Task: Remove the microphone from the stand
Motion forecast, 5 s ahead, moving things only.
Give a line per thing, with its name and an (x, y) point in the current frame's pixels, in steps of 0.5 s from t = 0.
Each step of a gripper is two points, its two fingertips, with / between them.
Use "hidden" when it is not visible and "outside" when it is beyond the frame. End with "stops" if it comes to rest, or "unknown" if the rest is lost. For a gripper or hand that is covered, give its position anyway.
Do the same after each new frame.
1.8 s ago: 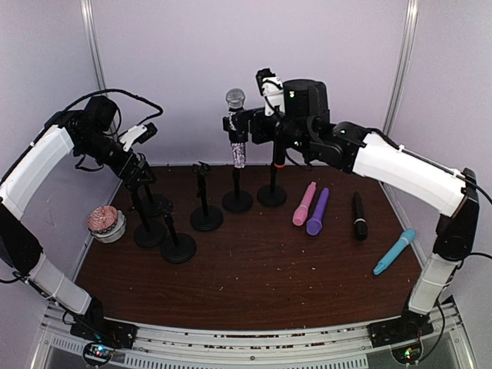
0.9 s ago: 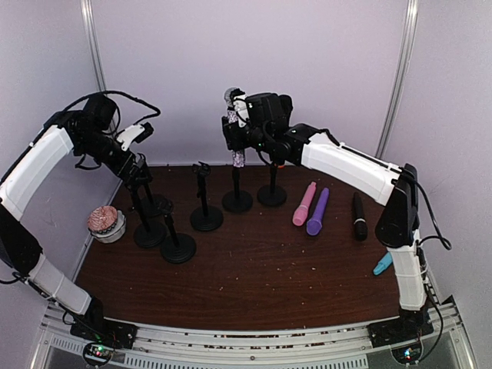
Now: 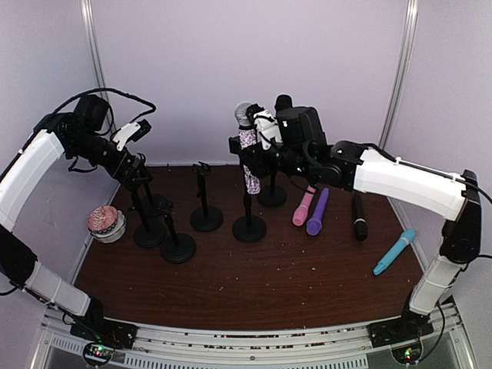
glittery microphone with silver head: (248, 148) (247, 157) (245, 163) (244, 163) (244, 163) (244, 163) (245, 163) (245, 164) (245, 162) (271, 139) (317, 161)
black stand with wide clip: (248, 196) (243, 205) (238, 210) (238, 210) stops
robot's left gripper: (135, 164)/(151, 179) (150, 167)/(161, 182) (185, 157)/(183, 174) (218, 144)/(209, 162) (236, 147)/(223, 168) (239, 152)/(231, 165) (238, 154)/(231, 165) (234, 159)/(225, 174) (231, 162)/(227, 170) (231, 162)/(226, 170) (233, 158)/(223, 176)
robot's right gripper: (240, 155)/(256, 148) (229, 174)/(252, 161) (225, 161)/(258, 144) (232, 151)/(248, 143) (237, 152)/(246, 144) (234, 156)/(247, 144) (234, 153)/(244, 146) (234, 156)/(243, 147) (234, 159)/(242, 150) (243, 134)/(252, 126) (321, 134)/(332, 134)

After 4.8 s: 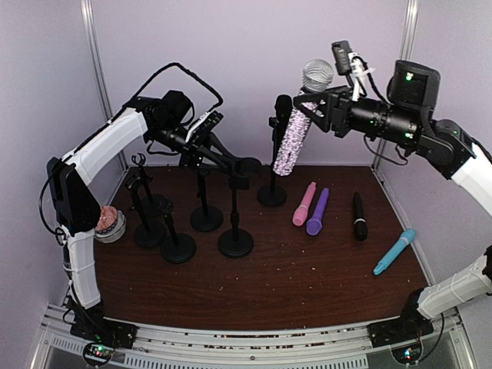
glittery microphone with silver head: (301, 116) (330, 199) (337, 217) (338, 221) stops
black stand with wide clip: (236, 211) (234, 211) (234, 211) (234, 211) (234, 211) (234, 211) (232, 211) (228, 210) (216, 216) (216, 220) (236, 197)
robot's left gripper: (231, 162)/(226, 170) (230, 155)/(220, 177) (209, 147)/(205, 168) (203, 158)/(202, 177) (193, 151)/(196, 168) (162, 130)/(174, 147) (152, 136)/(168, 153) (151, 138)/(167, 155) (153, 145)/(167, 161) (158, 153)/(170, 169) (158, 161)/(167, 177)
robot's right gripper: (294, 101)/(304, 97) (327, 191)/(339, 192) (331, 199)/(342, 201) (331, 203)/(347, 206) (324, 152)/(351, 161) (280, 184)/(307, 181) (231, 221)/(254, 210) (222, 223)/(242, 214) (214, 226)/(217, 225) (214, 231)/(220, 228) (233, 213)/(239, 211)

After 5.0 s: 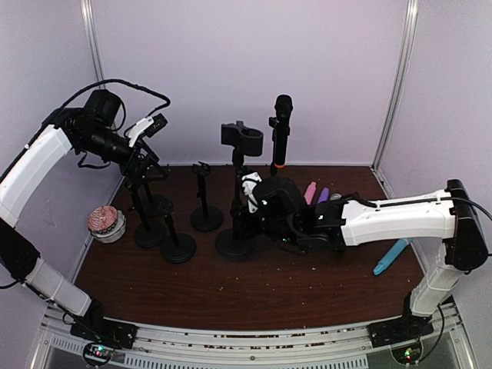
black stand with wide clip: (238, 195) (247, 147) (240, 153) (225, 146) (216, 139) (214, 130) (208, 125) (208, 119) (209, 120) (209, 122) (205, 122)
robot's left gripper: (159, 162)/(168, 178) (186, 181)/(187, 205) (186, 171)/(184, 197) (205, 174)/(204, 186) (209, 188)/(208, 191) (209, 183)/(207, 186) (203, 182)/(199, 184) (203, 169)/(202, 172) (203, 169)/(202, 172) (203, 174)/(201, 177) (200, 174)/(195, 176)
robot's right gripper: (234, 211)/(240, 208) (237, 165)/(243, 163) (228, 171)/(234, 170) (211, 165)/(217, 163) (203, 159)/(209, 157) (201, 152)/(206, 151) (190, 149)/(200, 145) (208, 138)/(233, 141) (193, 132)/(209, 133) (195, 140)/(201, 140) (191, 133)/(193, 132)

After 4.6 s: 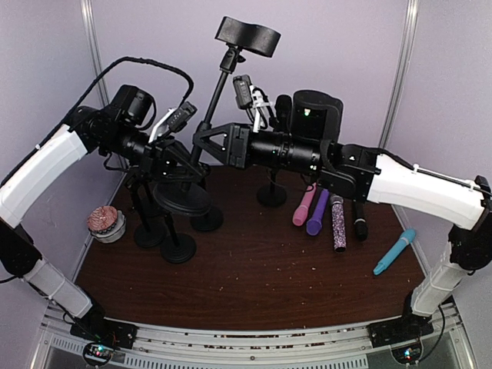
black stand with wide clip: (209, 122) (204, 122) (202, 134) (199, 139) (217, 158) (232, 176) (235, 178) (236, 180) (237, 184) stops
robot's left gripper: (203, 174)/(201, 177) (200, 172)/(195, 174) (203, 167)/(202, 170) (203, 167)/(201, 170) (203, 162)/(197, 176) (175, 147)/(177, 163) (166, 147)/(168, 165) (163, 147)/(165, 166) (161, 145)/(162, 165) stops
robot's right gripper: (194, 138)/(199, 138) (190, 131)/(195, 130) (207, 123)/(230, 127) (187, 140)/(204, 140) (201, 152)/(207, 151) (233, 177)/(239, 175) (234, 172)/(239, 170) (232, 177)/(242, 175) (231, 184)/(253, 179) (277, 133)/(309, 135) (268, 111)/(298, 111)

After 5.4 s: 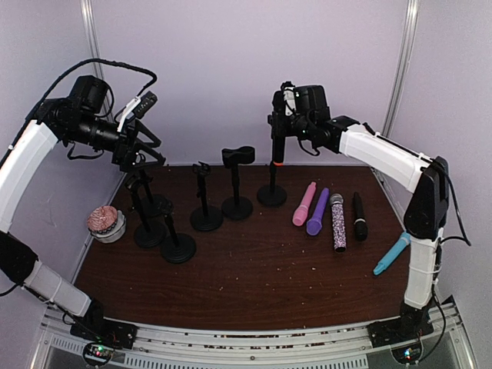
black microphone with orange end: (280, 128) (281, 135) (279, 153) (250, 181) (248, 192) (258, 195) (258, 195) (269, 183) (318, 122) (308, 173) (291, 192)
black stand with narrow clip: (273, 166) (271, 177) (264, 200) (238, 231) (234, 243) (240, 246) (239, 246) (240, 244) (240, 237) (231, 225) (230, 224)
robot's left gripper: (160, 144)/(164, 162) (161, 144)/(164, 162) (168, 154)/(168, 170) (196, 171)/(187, 194) (218, 181)/(204, 207) (228, 184)/(215, 208) (236, 187)/(229, 205) (234, 192)/(231, 200) (229, 185)/(227, 193) (226, 167)/(219, 198) (214, 161)/(210, 192)
robot's right gripper: (273, 120)/(288, 119) (278, 122)/(290, 121) (272, 145)/(283, 141) (234, 184)/(243, 174) (228, 189)/(241, 171) (245, 182)/(254, 171) (243, 183)/(252, 171) (244, 183)/(254, 171) (307, 102)/(318, 97) (306, 146)/(319, 149) (280, 166)/(291, 169)

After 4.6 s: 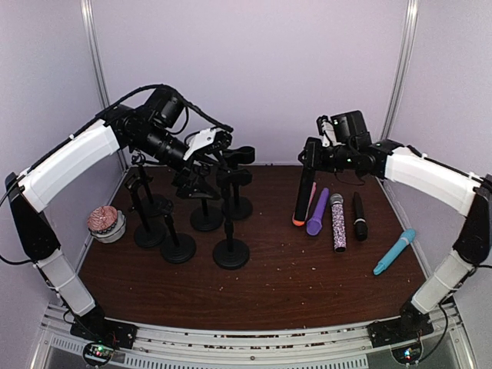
black microphone with orange end: (307, 181) (289, 194) (292, 201) (284, 208) stops
black stand with narrow clip: (230, 224) (230, 224) (230, 224) (230, 224) (230, 224) (229, 224) (228, 223) (225, 218) (222, 185) (219, 176) (217, 173)
robot's left gripper: (225, 167)/(219, 198) (211, 161)/(208, 192) (203, 163)/(203, 191) (198, 162)/(200, 189) (194, 161)/(196, 187) (186, 155)/(190, 181) (183, 157)/(187, 182) (183, 163)/(187, 187) (197, 186)/(197, 204) (211, 197)/(210, 205) (211, 202)/(210, 204)
robot's right gripper: (300, 157)/(312, 159) (282, 173)/(294, 176) (291, 182)/(307, 185) (292, 183)/(306, 186) (262, 207)/(282, 202) (230, 229)/(247, 213) (219, 229)/(229, 218) (222, 226)/(228, 221) (218, 185)/(225, 183) (212, 180)/(218, 179) (210, 179)/(216, 177)

